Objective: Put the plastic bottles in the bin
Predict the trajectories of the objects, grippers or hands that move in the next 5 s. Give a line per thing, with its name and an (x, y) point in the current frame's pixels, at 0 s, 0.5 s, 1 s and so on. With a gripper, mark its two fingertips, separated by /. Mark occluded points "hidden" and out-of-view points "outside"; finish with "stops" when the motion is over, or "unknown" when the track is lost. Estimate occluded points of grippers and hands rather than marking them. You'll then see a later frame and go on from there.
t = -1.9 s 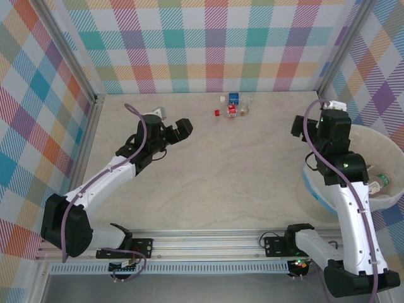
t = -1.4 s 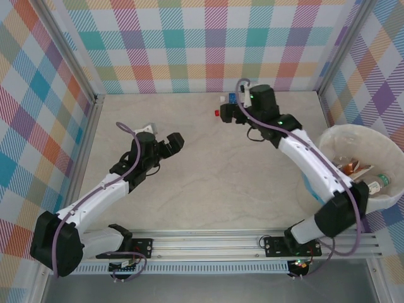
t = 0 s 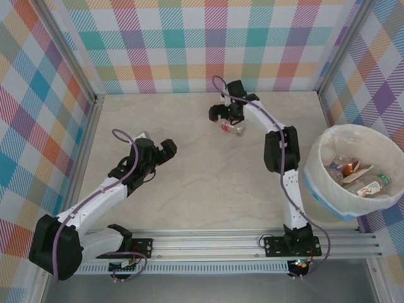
clear bottle with red label: (230, 127) (215, 132) (199, 138) (188, 138) (181, 138) (180, 138) stops
clear bottle with blue label: (237, 99) (237, 100) (237, 100) (236, 101) (237, 102) (238, 109) (242, 120) (249, 129) (253, 129) (259, 123) (279, 103)
robot's left gripper: (153, 155)/(170, 144) (158, 158)/(176, 147) (161, 160)/(178, 150) (170, 152)/(188, 144) (169, 143)/(188, 138) (165, 146)/(184, 142) (165, 146)/(185, 142) (165, 146)/(185, 143) (166, 146)/(186, 143) (167, 146)/(184, 144) (171, 146)/(182, 144)
robot's right gripper: (212, 117)/(230, 116) (219, 98)/(238, 98) (226, 90)/(244, 90) (220, 109)/(237, 109) (215, 90)/(233, 90) (215, 94)/(232, 94) (218, 116)/(238, 117) (239, 126)/(255, 139) (246, 135)/(255, 145) (243, 110)/(255, 115) (274, 105)/(290, 108)

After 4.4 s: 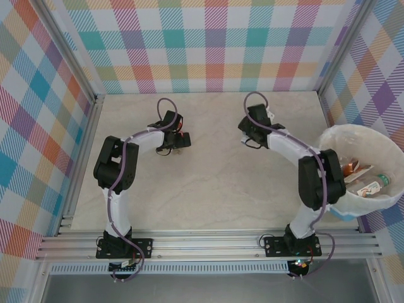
clear bottle with red label: (179, 138) (176, 137) (188, 145) (195, 139) (201, 135) (211, 139) (217, 143) (219, 143) (219, 143) (220, 142) (280, 130)
clear bottle with blue label: (256, 128) (270, 104) (322, 107) (379, 137) hidden (363, 162) (363, 163) (362, 163) (362, 163) (362, 163) hidden
robot's left gripper: (166, 146)/(186, 143) (169, 146)/(181, 144) (183, 151)/(194, 150) (192, 146)/(202, 146) (198, 140)/(208, 141) (211, 145)/(219, 150) (217, 147)/(224, 154) (218, 147)/(225, 154) (218, 147)/(225, 154) (219, 145)/(227, 153) (209, 140)/(224, 150)
robot's right gripper: (245, 125)/(255, 132) (258, 103)/(272, 106) (311, 108)/(331, 113) (362, 135)/(384, 145) (359, 135)/(391, 154) (287, 119)/(309, 124) (235, 129)/(251, 129) (220, 122)/(229, 125) (223, 122)/(230, 125) (225, 123)/(229, 124) (253, 116)/(259, 116)

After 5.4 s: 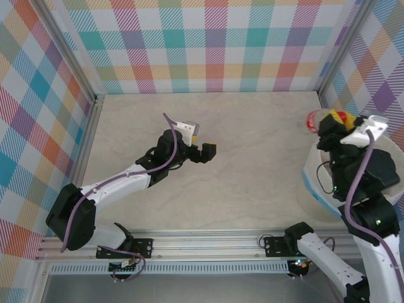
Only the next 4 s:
clear bottle with red label: (328, 121) (369, 148) (352, 165) (344, 163) hidden (349, 172) stops
robot's left gripper: (195, 138)/(214, 144) (198, 139)/(217, 144) (199, 138)/(218, 143) (200, 138)/(218, 143) (194, 137)/(214, 140) (141, 135)/(164, 130) (111, 156)/(133, 149) (125, 160)/(145, 157) (122, 152)/(143, 148)
robot's right gripper: (331, 109)/(340, 112) (379, 135)/(390, 139) (365, 145)/(375, 148) (352, 137)/(385, 149) (267, 111)/(304, 112) (231, 109)/(256, 108) (258, 146)/(279, 146) (259, 148)/(279, 146) (263, 150)/(283, 148)

